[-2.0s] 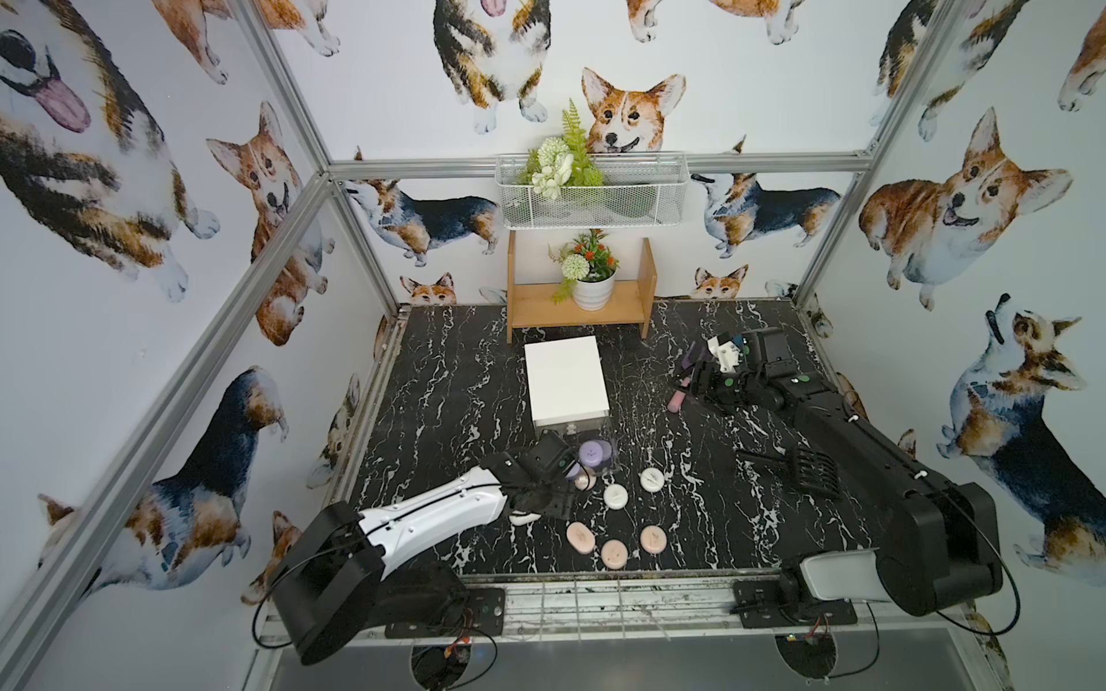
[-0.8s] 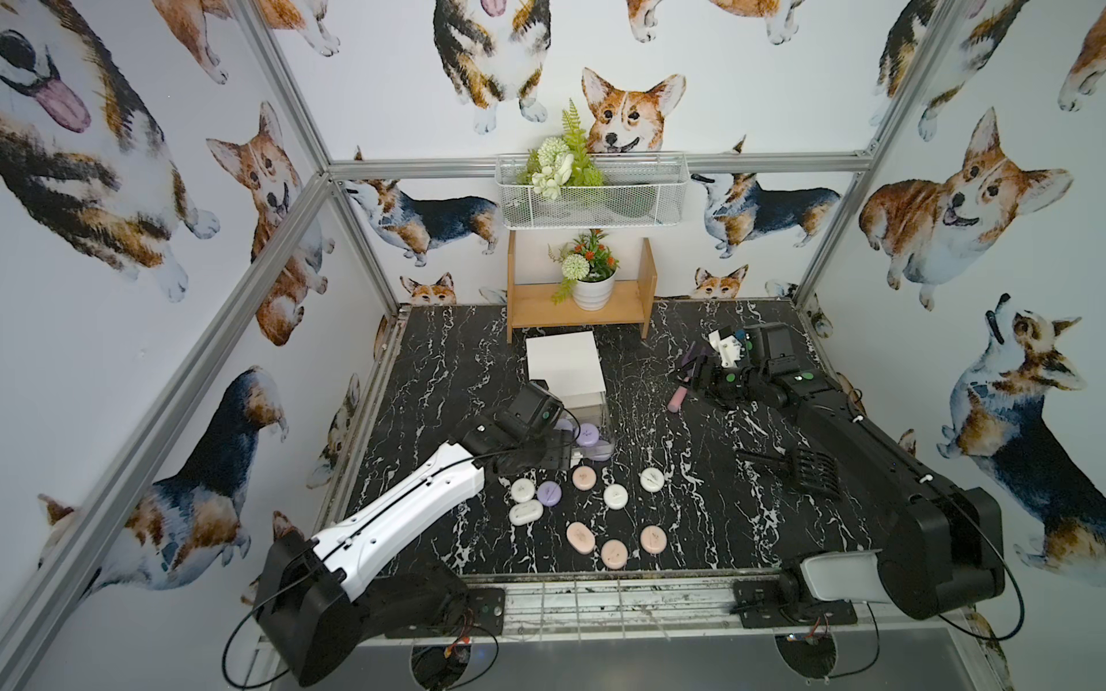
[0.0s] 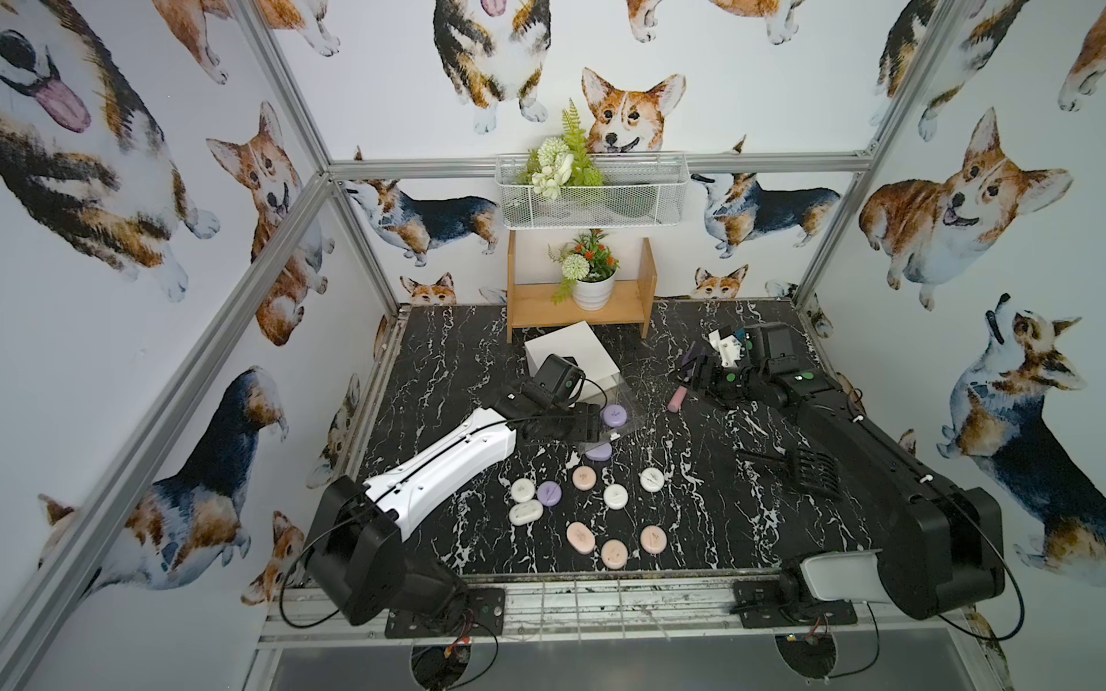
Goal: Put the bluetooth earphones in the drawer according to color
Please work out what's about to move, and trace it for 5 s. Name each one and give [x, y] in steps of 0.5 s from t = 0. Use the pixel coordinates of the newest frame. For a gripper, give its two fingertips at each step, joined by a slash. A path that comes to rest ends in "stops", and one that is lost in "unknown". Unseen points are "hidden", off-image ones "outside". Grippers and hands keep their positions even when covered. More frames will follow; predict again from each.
purple earphone case: [603, 434] [608, 413] stops
purple earphone case: [548, 494] [548, 494] [548, 494] hidden [548, 494] hidden hidden hidden hidden [618, 396] [615, 394]
left gripper: [600, 418]/[598, 441] [608, 399]/[603, 422] [551, 466]/[544, 491] [554, 478]/[549, 499] [553, 482]/[554, 502] [549, 483]/[552, 503] [574, 430]/[570, 450] [605, 381]/[600, 399] [631, 368]/[630, 384] [620, 380]/[634, 390] [620, 378]/[635, 389]

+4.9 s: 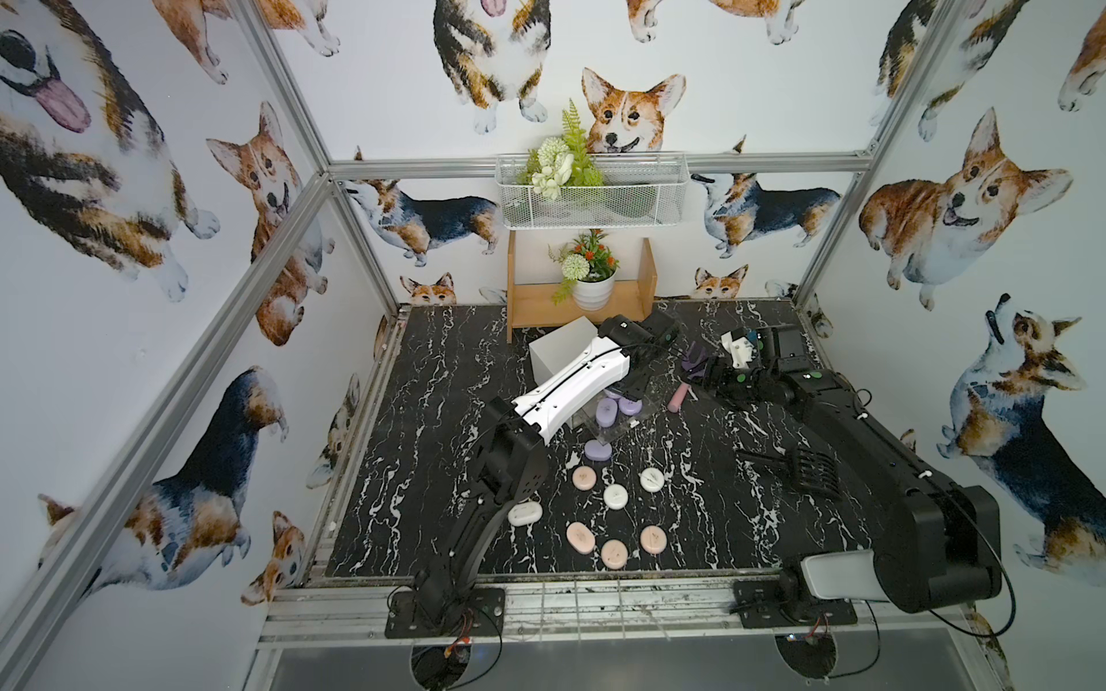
clear plastic drawer: [612, 408] [612, 408] [612, 408] [612, 408] [612, 408] [617, 404] [645, 394] stops
purple earphone case: [629, 404] [629, 404] [629, 404] [629, 404] [629, 404] [634, 399] [657, 382] stops
purple earphone case: [607, 411] [607, 411] [607, 411] [607, 411] [607, 411] [610, 409] [646, 403] stops
left gripper: [620, 380]/[634, 390] [619, 369]/[638, 381] [608, 379]/[618, 395] [583, 428]/[576, 454] [588, 439]/[581, 463] [593, 439]/[586, 463] [593, 439]/[588, 463] [601, 439]/[600, 461] [622, 434]/[624, 456] [631, 435]/[633, 456] [632, 444]/[633, 465]
right gripper: [691, 375]/[700, 389] [686, 371]/[695, 385] [665, 371]/[674, 385] [652, 378]/[661, 390] [646, 375]/[655, 387] [646, 370]/[655, 382] [664, 361]/[670, 375] [662, 351]/[669, 366] [674, 347]/[681, 363] stops

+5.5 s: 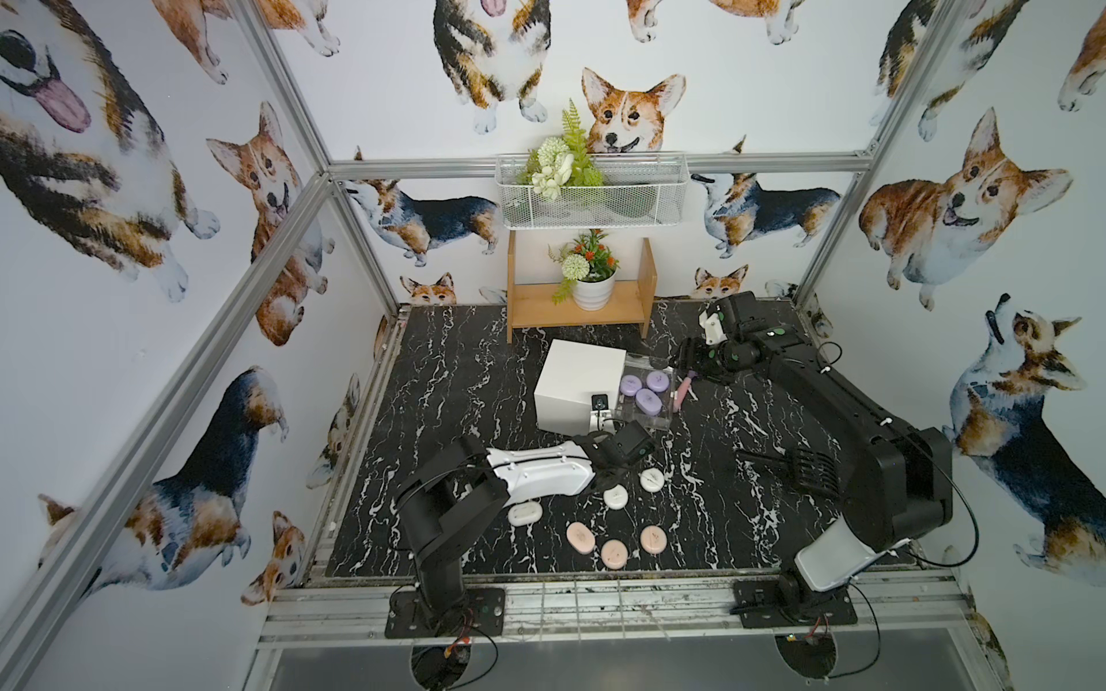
left gripper: [633, 453]/[634, 473] [609, 453]/[601, 477] [586, 456]/[575, 482] [566, 465]/[562, 492] [586, 458]/[584, 484] [569, 427]/[567, 453] [565, 397]/[563, 422] [566, 426]/[564, 453] [582, 452]/[582, 478] [606, 459]/[613, 482] [610, 450]/[623, 471]

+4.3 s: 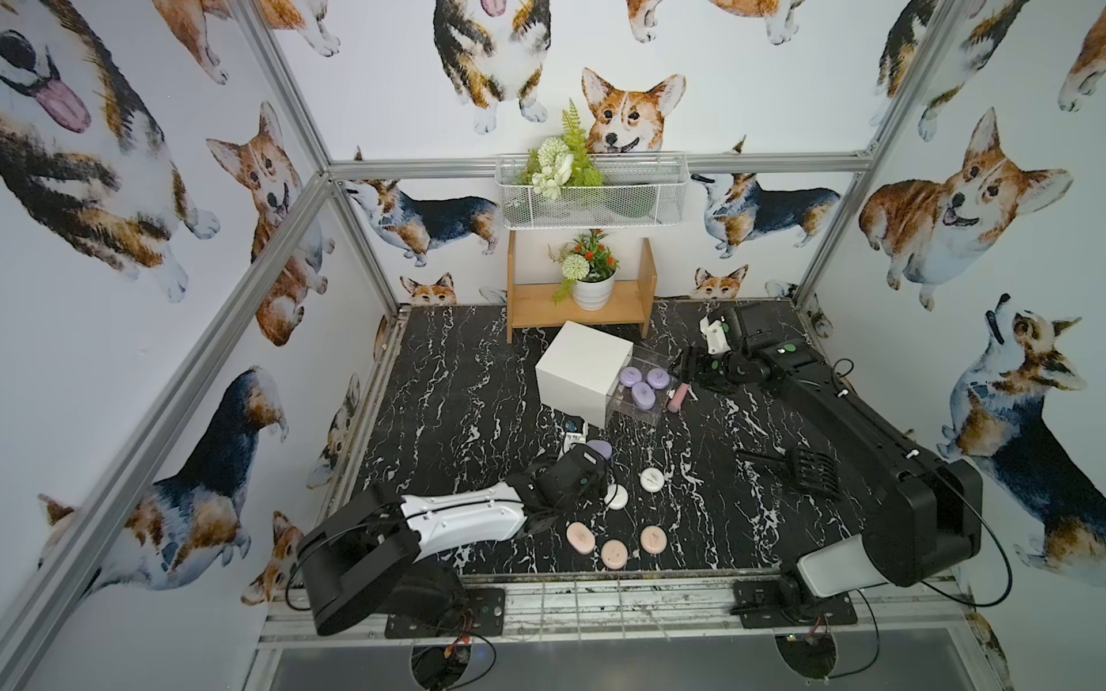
left gripper: [605, 463]/[608, 487] [608, 454]/[619, 475] [606, 448]/[622, 468] [602, 446]/[619, 465] [603, 443]/[618, 461] [604, 442]/[617, 460] [607, 444]/[615, 461] [627, 417]/[631, 436] [648, 391]/[647, 411] [654, 373]/[650, 394] [640, 370]/[634, 392]
right gripper: [672, 361]/[679, 377] [672, 360]/[679, 375] [672, 359]/[679, 375] [672, 359]/[679, 375] [671, 359]/[678, 375] [670, 358]/[677, 374] [670, 358]/[677, 373] [679, 358]/[686, 374] [688, 359]/[695, 374] [693, 361]/[700, 377] [694, 367]/[701, 381]

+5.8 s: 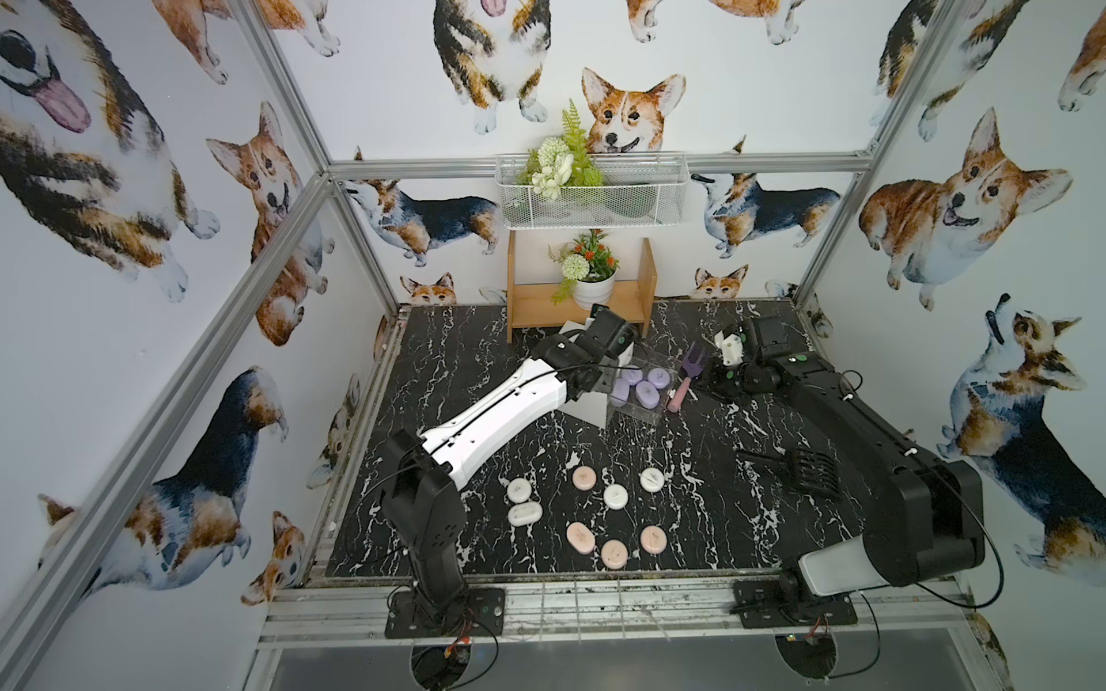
clear plastic drawer: [641, 385] [641, 385] [641, 387] [640, 389] [633, 389] [614, 383] stops
purple earphone case: [646, 394] [646, 394] [647, 396] [643, 398] [633, 398] [624, 396] hidden hidden hidden hidden hidden
left gripper: [617, 365]/[608, 387] [587, 336]/[580, 357] [594, 324]/[587, 345] [605, 322]/[598, 343] [615, 323]/[608, 344] [619, 326]/[612, 347] [619, 328]/[612, 349] [618, 330]/[610, 351] [611, 336]/[603, 357] stops
right gripper: [695, 375]/[702, 389] [688, 383]/[695, 397] [686, 386]/[693, 399] [678, 388]/[685, 401] [663, 389]/[670, 399] [646, 384]/[653, 394] [644, 385]/[652, 396] [649, 392]/[658, 404] [641, 405]/[651, 416] [634, 403]/[641, 411] [631, 401]/[636, 409]

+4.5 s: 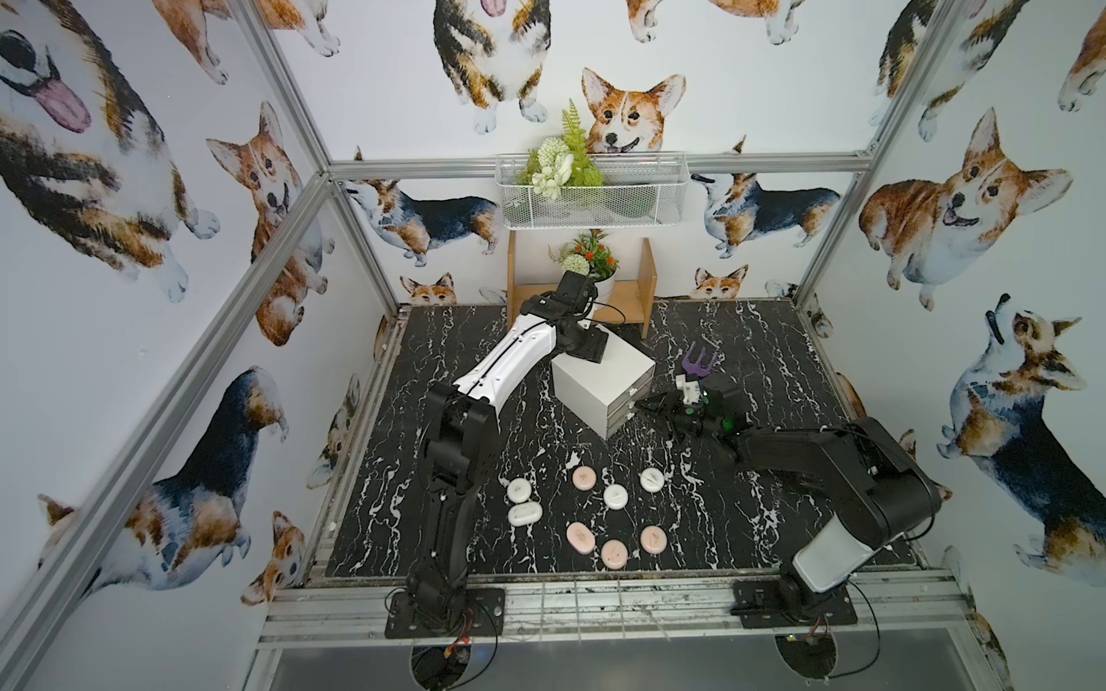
clear plastic drawer: [608, 394] [608, 394] [608, 394] [616, 400] [626, 410] [629, 413] [629, 413] [630, 414] [638, 422] stops
right gripper: [634, 403]/[641, 411] [631, 401]/[636, 409] [631, 403]/[634, 408] [637, 407]/[640, 413] [652, 420]/[657, 426] [666, 439]/[673, 448] [658, 400]/[665, 409] [653, 406]/[660, 414] [660, 415]/[667, 422] [667, 414]/[674, 421] [666, 391]/[672, 400]

